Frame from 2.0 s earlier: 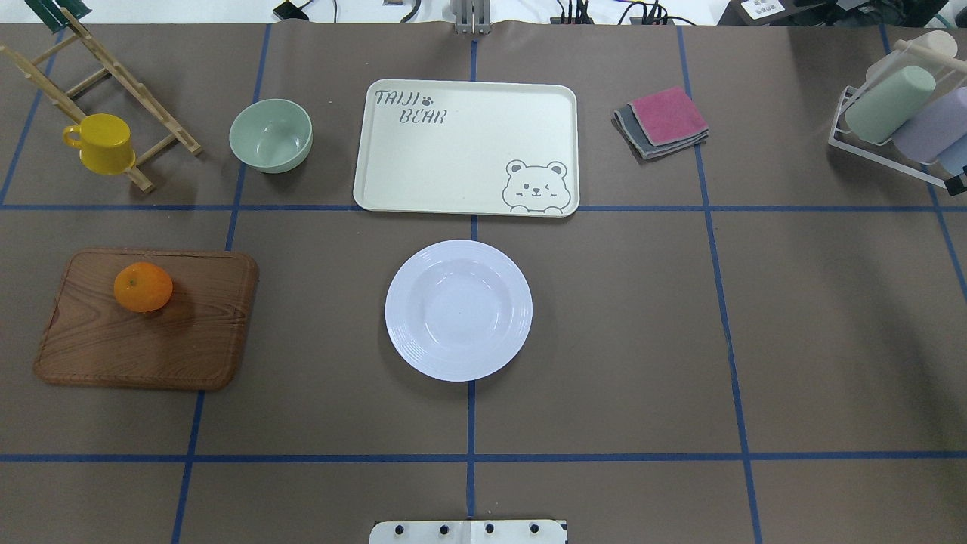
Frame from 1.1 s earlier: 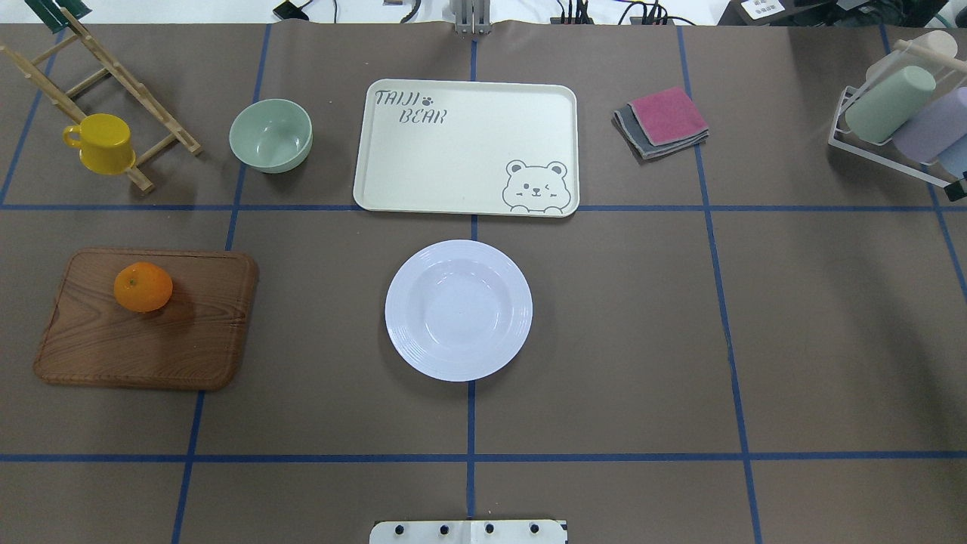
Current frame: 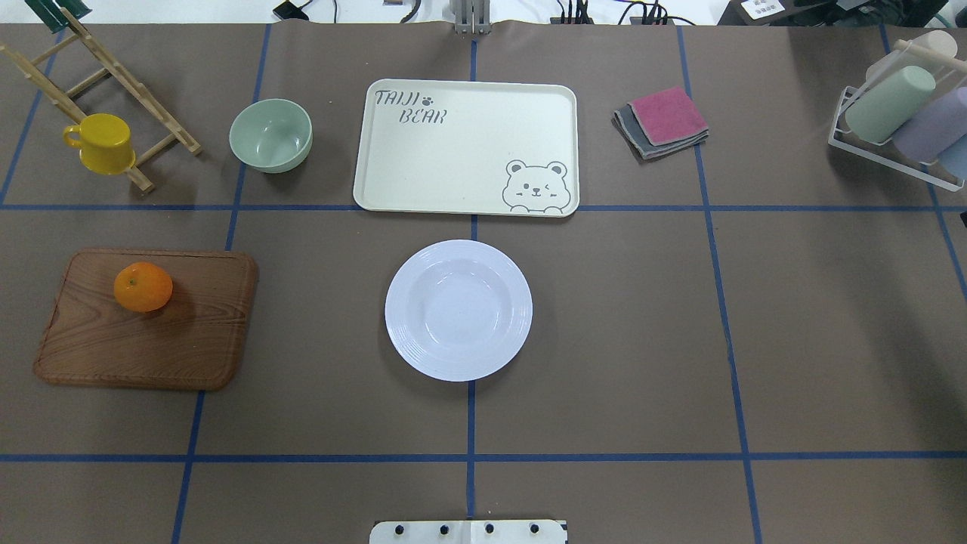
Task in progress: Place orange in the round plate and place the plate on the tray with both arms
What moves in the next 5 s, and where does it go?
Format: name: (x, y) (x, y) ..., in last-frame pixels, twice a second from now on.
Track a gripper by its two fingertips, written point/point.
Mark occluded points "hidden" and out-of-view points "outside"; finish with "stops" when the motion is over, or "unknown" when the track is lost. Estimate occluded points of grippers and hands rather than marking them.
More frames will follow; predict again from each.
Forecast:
orange: (144, 287) (144, 287) (144, 287) (144, 287) (144, 287) (144, 287) (144, 287) (144, 287) (144, 287) (144, 288) (184, 284)
robot's left gripper: outside outside outside outside/(48, 208) (74, 235)/(124, 257) (103, 257)/(151, 283) (107, 265)/(155, 291) (109, 268)/(156, 294) (130, 268)/(174, 294) (131, 272)/(174, 298) (146, 286)/(183, 303)

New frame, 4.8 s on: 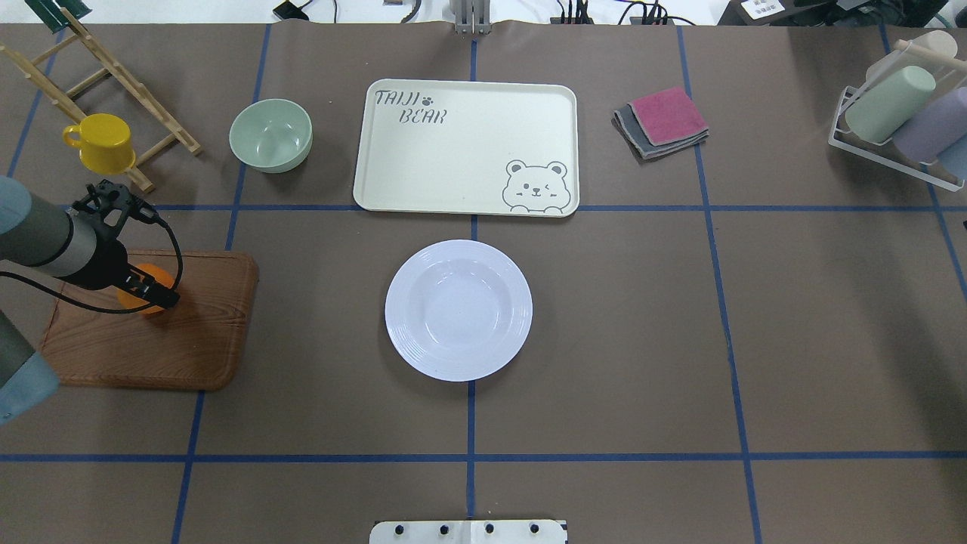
orange: (145, 289) (244, 278) (343, 267) (403, 281) (450, 303) (461, 309) stops
robot's left gripper: (135, 278)/(176, 302) (184, 273)/(224, 281) (325, 257)/(370, 256) (428, 280)/(474, 281) (440, 304)/(484, 307) (438, 305)/(485, 309) (422, 294)/(477, 298) (328, 266)/(381, 280) (183, 192)/(228, 221) (124, 174)/(165, 206) (121, 174)/(162, 206)
robot's right gripper: outside outside (964, 228)/outside (933, 231)/outside (903, 233)/(949, 218) (873, 229)/(915, 211) (834, 228)/(877, 215) (747, 230)/(791, 231) (596, 254)/(641, 272) (522, 263)/(554, 298) (526, 265)/(546, 304)

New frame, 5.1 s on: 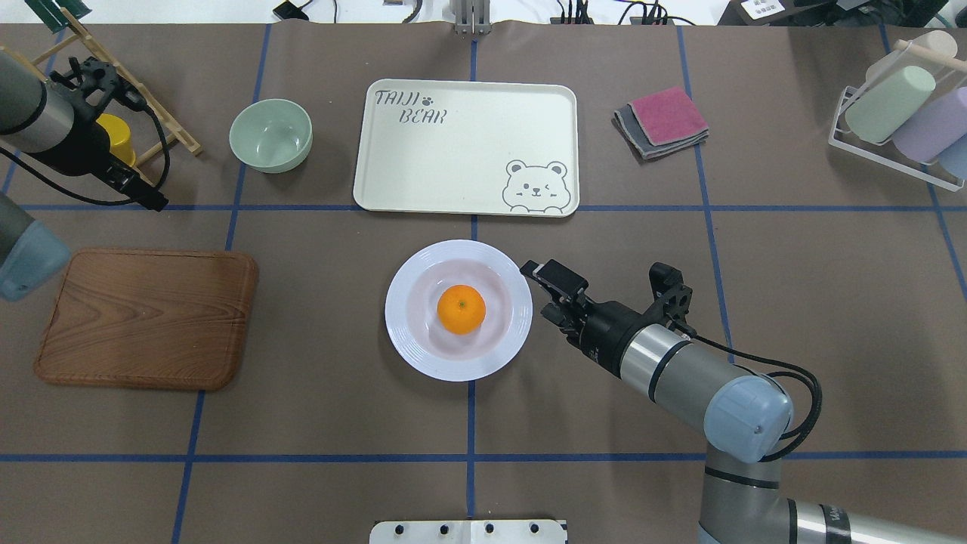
orange: (461, 310) (461, 310) (461, 310) (461, 310) (461, 310) (461, 310) (463, 298) (463, 280) (460, 260) (464, 208) (469, 155)
white round plate: (458, 310) (458, 310) (458, 310) (458, 310) (458, 310) (458, 310) (457, 305) (456, 295) (457, 279) (461, 225) (465, 171)
robot's right gripper: (525, 268)/(544, 306) (524, 286)/(546, 320) (524, 290)/(544, 324) (528, 286)/(544, 322) (524, 285)/(537, 319) (518, 294)/(529, 319) (517, 305)/(524, 319) (519, 310)/(520, 312) (519, 282)/(520, 284) (518, 242)/(518, 244) (519, 183)/(519, 185)

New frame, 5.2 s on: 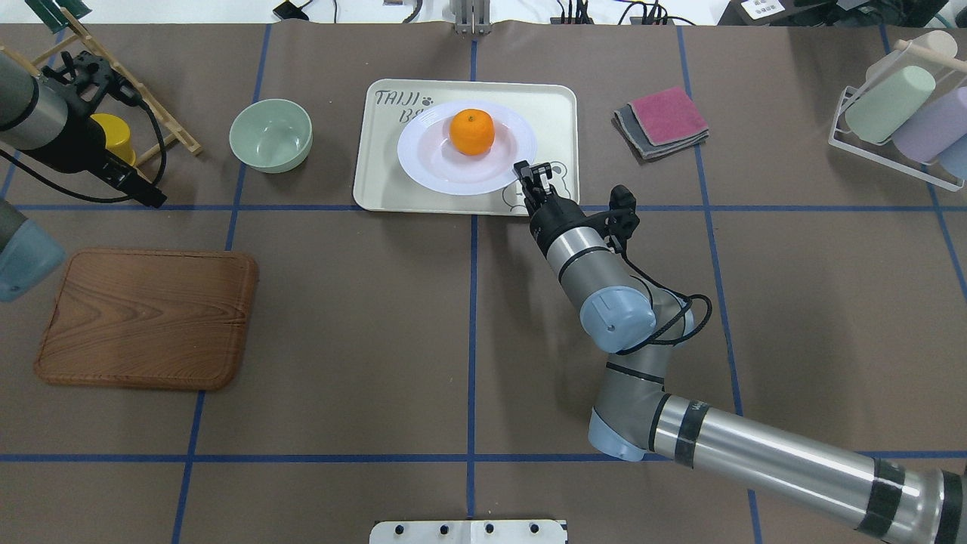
robot's left gripper: (118, 171)/(161, 202) (118, 171)/(160, 202) (117, 171)/(160, 202) (117, 172)/(159, 203) (117, 172)/(159, 203) (116, 170)/(159, 201) (109, 163)/(152, 194) (88, 148)/(130, 182) outside/(29, 153) outside outside
robot's right gripper: (520, 166)/(520, 168) (513, 159)/(514, 161) (509, 159)/(509, 162) (504, 136)/(511, 171) (515, 161)/(529, 203) (561, 218)/(584, 250) (604, 249)/(644, 256) (745, 214)/(791, 199) (922, 202)/(965, 174) outside outside

